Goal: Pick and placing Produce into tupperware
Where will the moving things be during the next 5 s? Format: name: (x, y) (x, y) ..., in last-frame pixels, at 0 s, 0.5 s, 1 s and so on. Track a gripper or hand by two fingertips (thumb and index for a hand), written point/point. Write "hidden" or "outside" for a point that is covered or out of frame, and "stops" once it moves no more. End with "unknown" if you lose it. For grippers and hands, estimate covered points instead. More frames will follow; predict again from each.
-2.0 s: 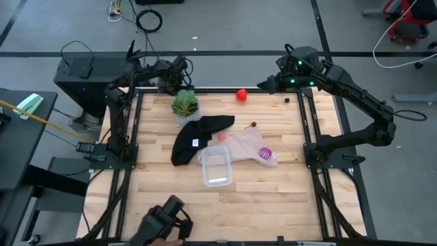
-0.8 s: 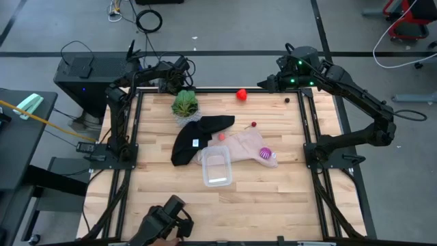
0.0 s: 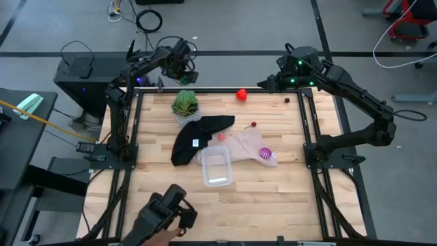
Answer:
green striped toy watermelon: (183, 80) (188, 69) (198, 79) (210, 93) (222, 111) (226, 139) (222, 153) (218, 157) (218, 158) (219, 160) (219, 165)
robot's left gripper: (180, 80)/(191, 83) (183, 70)/(193, 73) (186, 59)/(197, 63) (207, 75)/(216, 81) (219, 109)/(228, 117) (223, 141)/(231, 152) (210, 153)/(216, 166) (213, 150)/(218, 163) (214, 150)/(219, 164) stops
robot's right gripper: (257, 85)/(260, 84) (257, 85)/(260, 84) (257, 85)/(260, 84) (257, 86)/(260, 84) (261, 94)/(264, 91) (262, 96)/(265, 92) stops

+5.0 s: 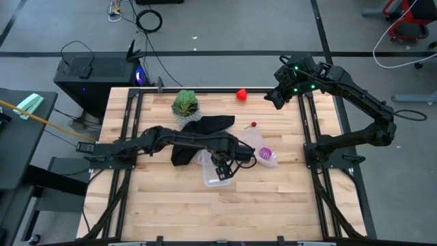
green striped toy watermelon: (219, 165) (219, 167) (221, 172) (221, 176) stops
robot's left gripper: (215, 153)/(220, 167) (214, 150)/(219, 165) (215, 149)/(219, 163) (238, 162)/(239, 162) (284, 167)/(284, 167) (291, 157)/(291, 157) (266, 121)/(266, 121) (211, 104)/(211, 104) (181, 104)/(180, 104) (175, 114)/(175, 114) (167, 115)/(167, 116)
robot's right gripper: (264, 99)/(267, 95) (264, 99)/(267, 95) (264, 99)/(267, 95) (264, 99)/(267, 95) (264, 99)/(267, 96) (264, 99)/(267, 96) (265, 100)/(268, 97) (265, 100)/(268, 96) (263, 96)/(265, 93) (261, 92)/(264, 90) (241, 98)/(245, 95)

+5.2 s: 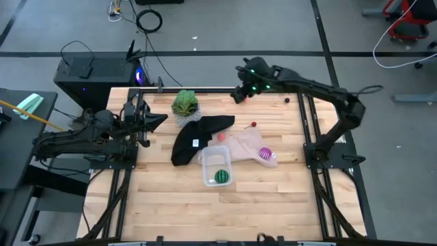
hand on the right: outside outside outside (268, 224)/(273, 210) (264, 224)/(271, 209) (265, 225)/(272, 209) (263, 224)/(271, 208) (262, 223)/(269, 207) (261, 222)/(267, 206) (259, 224)/(265, 209) (257, 227)/(263, 212)
robot's right gripper: (230, 95)/(234, 93) (231, 75)/(235, 74) (230, 74)/(233, 71) (241, 86)/(243, 81) (239, 93)/(240, 82) (247, 103)/(249, 89) (244, 100)/(244, 86) (244, 104)/(244, 90) (241, 102)/(242, 88) (239, 105)/(241, 92) (239, 104)/(239, 94)

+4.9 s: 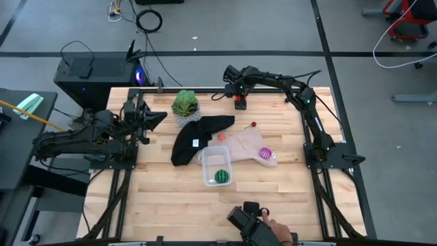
red toy pepper: (240, 96) (238, 96) (227, 114) (217, 132) (209, 147) (214, 153) (217, 159) (218, 163) stops
robot's right gripper: (238, 104)/(239, 93) (236, 104)/(236, 93) (215, 113)/(215, 101) (208, 144)/(209, 131) (209, 158)/(211, 146) (214, 164)/(216, 152) (215, 165)/(217, 152) (212, 156)/(215, 143) (216, 127)/(224, 118) (218, 134)/(228, 126) (218, 140)/(228, 133)

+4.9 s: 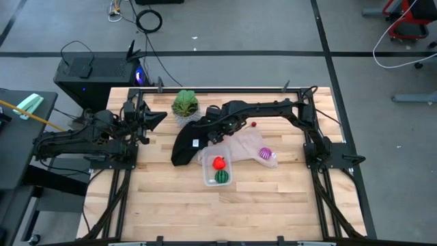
small pink toy fruit: (221, 137) (223, 138) (223, 138) (223, 138) hidden hidden hidden hidden hidden hidden (221, 155)
robot's right gripper: (219, 140)/(230, 133) (217, 140)/(227, 135) (215, 141)/(225, 135) (215, 140)/(223, 135) (217, 142)/(225, 137) (219, 140)/(223, 138) (218, 130)/(222, 128) (218, 159)/(220, 154) (224, 162)/(227, 157) (223, 160)/(228, 152) (244, 117)/(252, 111)

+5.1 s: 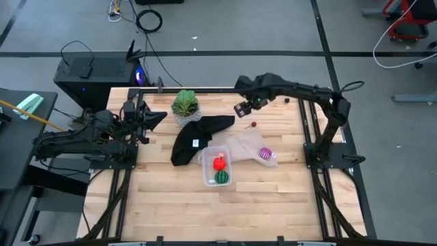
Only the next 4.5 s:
dark red cherry with stem: (253, 124) (253, 124) (253, 124) (253, 124) (253, 124) (253, 124) (253, 124) (253, 124) (250, 124) (244, 120)
robot's right gripper: (246, 112)/(254, 107) (250, 121)/(260, 117) (247, 123)/(257, 120) (248, 123)/(259, 121) (248, 123)/(258, 122) (247, 125)/(258, 124) (246, 126)/(256, 125) (247, 125)/(255, 124) (249, 125)/(253, 124) (237, 118)/(241, 118)

